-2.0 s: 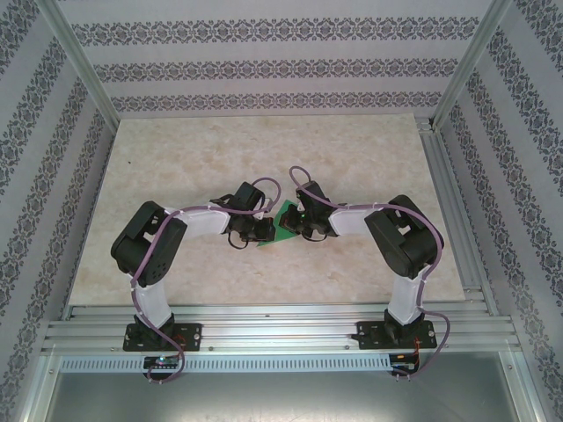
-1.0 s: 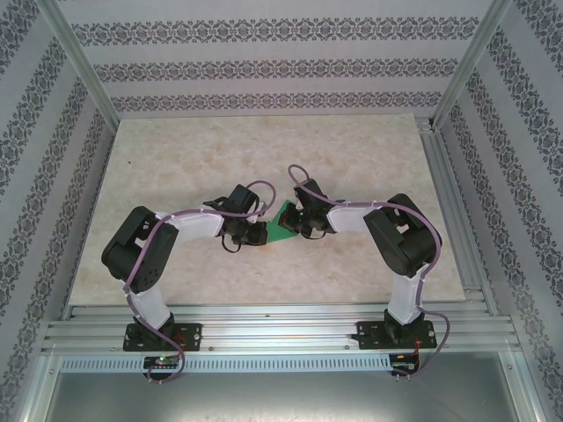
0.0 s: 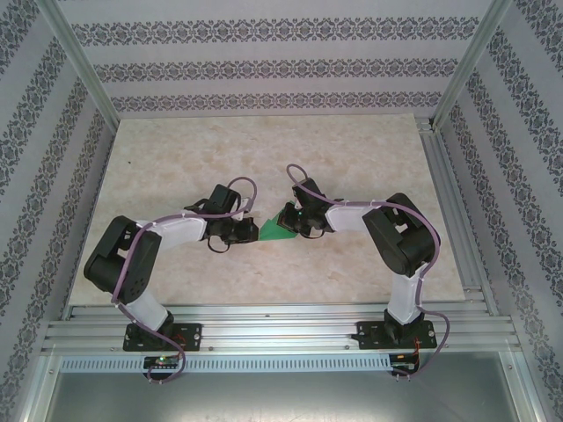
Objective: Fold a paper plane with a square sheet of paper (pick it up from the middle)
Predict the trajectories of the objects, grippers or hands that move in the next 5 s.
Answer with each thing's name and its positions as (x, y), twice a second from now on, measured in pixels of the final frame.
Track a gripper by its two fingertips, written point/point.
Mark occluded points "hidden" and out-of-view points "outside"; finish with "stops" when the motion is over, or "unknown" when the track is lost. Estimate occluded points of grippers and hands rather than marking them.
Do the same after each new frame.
green folded paper: (283, 223) (283, 223) (283, 223) (283, 223) (285, 223) (285, 223) (285, 223) (281, 218) (276, 195) (271, 191) (269, 192)
robot's left gripper: (256, 238)/(258, 238) (261, 236)/(262, 236) (258, 238)/(259, 238) (252, 241)/(253, 241) (243, 234)/(251, 234) (232, 219)/(256, 217) (223, 217)/(250, 212) (228, 223)/(251, 216) (241, 216)/(258, 207) (255, 199)/(261, 194) (258, 197)/(260, 195)
robot's right gripper: (280, 225)/(280, 225) (280, 225)/(280, 225) (280, 225)/(280, 225) (280, 225)/(280, 225) (279, 217)/(286, 220) (291, 206)/(304, 214) (288, 212)/(298, 219) (279, 204)/(282, 207) (276, 181)/(276, 181) (271, 179)/(272, 179) (270, 180)/(271, 181)

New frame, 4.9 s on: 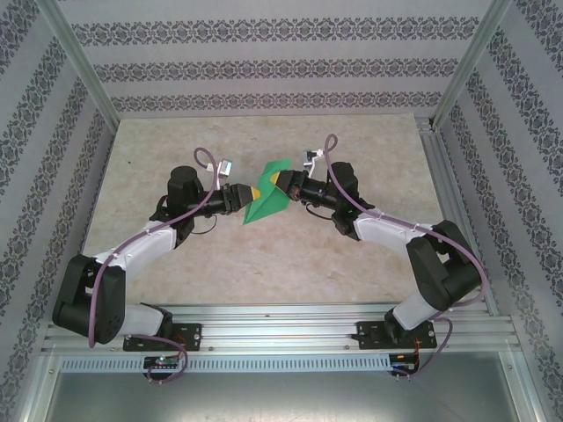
green folded paper: (269, 192) (270, 193) (253, 194) (237, 195) (248, 208) (257, 219) (257, 219) (257, 219) (261, 221) (265, 224) (269, 225)
robot's left gripper: (257, 197)/(260, 195) (259, 196)/(260, 196) (247, 195)/(248, 195) (233, 204)/(235, 205) (251, 219)/(256, 223) (263, 225)/(274, 231) (219, 214)/(240, 212) (196, 226)/(217, 216) (202, 226)/(223, 216) (210, 228)/(230, 219) (240, 234)/(255, 228)
robot's right gripper: (270, 179)/(271, 180) (271, 179)/(274, 183) (296, 179)/(307, 187) (316, 194)/(331, 203) (343, 202)/(356, 214) (343, 206)/(356, 218) (284, 206)/(299, 210) (245, 227)/(258, 227) (258, 230)/(269, 230) (263, 232)/(271, 232) (273, 238)/(280, 236)

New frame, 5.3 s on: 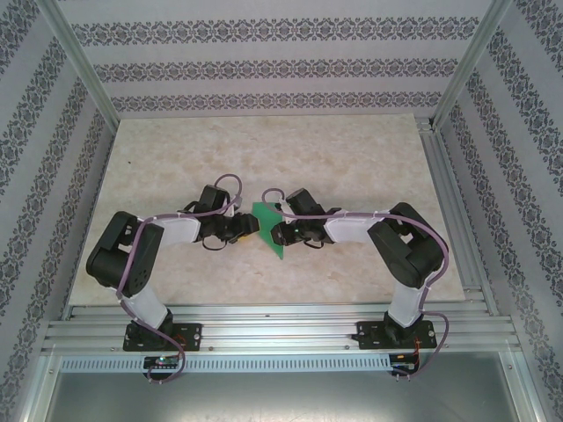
green folded paper: (269, 225) (272, 223) (275, 222) (275, 221) (274, 220) (274, 220) (274, 221) (274, 221) (276, 220) (279, 218) (281, 219)
robot's left gripper: (251, 235)/(260, 230) (257, 229)/(259, 228) (262, 226)/(262, 226) (262, 226)/(262, 226) (262, 225)/(262, 225) (262, 224)/(263, 224) (262, 225)/(263, 224) (256, 224)/(266, 218) (252, 220)/(264, 214) (262, 221)/(270, 218) (268, 218)/(275, 215)
robot's right gripper: (274, 237)/(280, 235) (275, 236)/(281, 234) (276, 219)/(290, 213) (274, 249)/(284, 240) (265, 240)/(274, 232) (266, 238)/(272, 233) (266, 233)/(269, 231) (272, 231)/(272, 231) (277, 223)/(277, 223) (281, 222)/(281, 222) (283, 225)/(283, 225)

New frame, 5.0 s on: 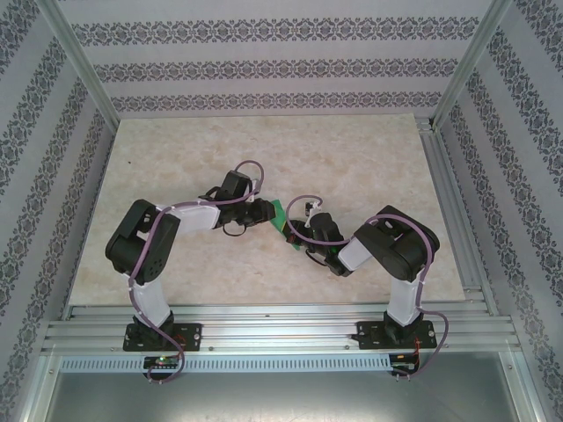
robot's right gripper: (283, 225)/(283, 225) (284, 226)/(284, 226) (284, 223)/(284, 223) (284, 223)/(284, 223) (284, 222)/(289, 224) (287, 229)/(293, 230) (286, 231)/(290, 231) (289, 232)/(289, 232) (290, 235)/(292, 236) (293, 239)/(294, 239) (296, 241)/(296, 241)

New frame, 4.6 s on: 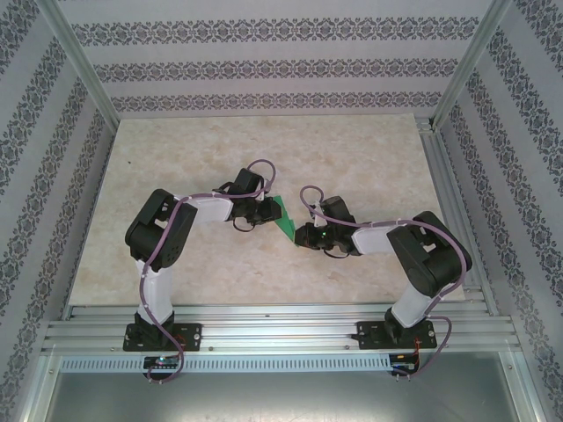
robot's right gripper: (294, 240)/(295, 240) (296, 241)/(297, 241) (283, 226)/(285, 226) (283, 233)/(285, 233) (289, 234)/(291, 235) (294, 241)/(295, 241) (298, 251)/(300, 252) (285, 240)/(288, 240) (293, 251)/(296, 252) (284, 231)/(286, 231) (287, 237)/(288, 237)

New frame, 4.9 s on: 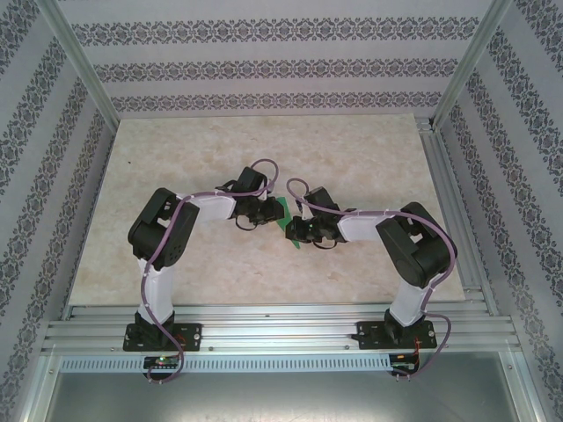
robot's left gripper: (278, 218)/(282, 217) (270, 210)/(274, 208) (265, 200)/(269, 198) (254, 192)/(259, 190) (271, 206)/(276, 205) (285, 222)/(288, 221) (288, 232)/(291, 231) (287, 232)/(290, 231) (285, 225)/(288, 223) (274, 208)/(277, 207) (274, 208)/(277, 207)
robot's right gripper: (286, 236)/(288, 237) (287, 237)/(289, 237) (287, 237)/(288, 237) (288, 238)/(289, 238) (289, 242)/(289, 242) (290, 243)/(290, 243) (291, 243)/(291, 243) (291, 244)/(291, 244) (291, 245)/(291, 245) (291, 245)/(291, 245) (279, 223)/(279, 223)

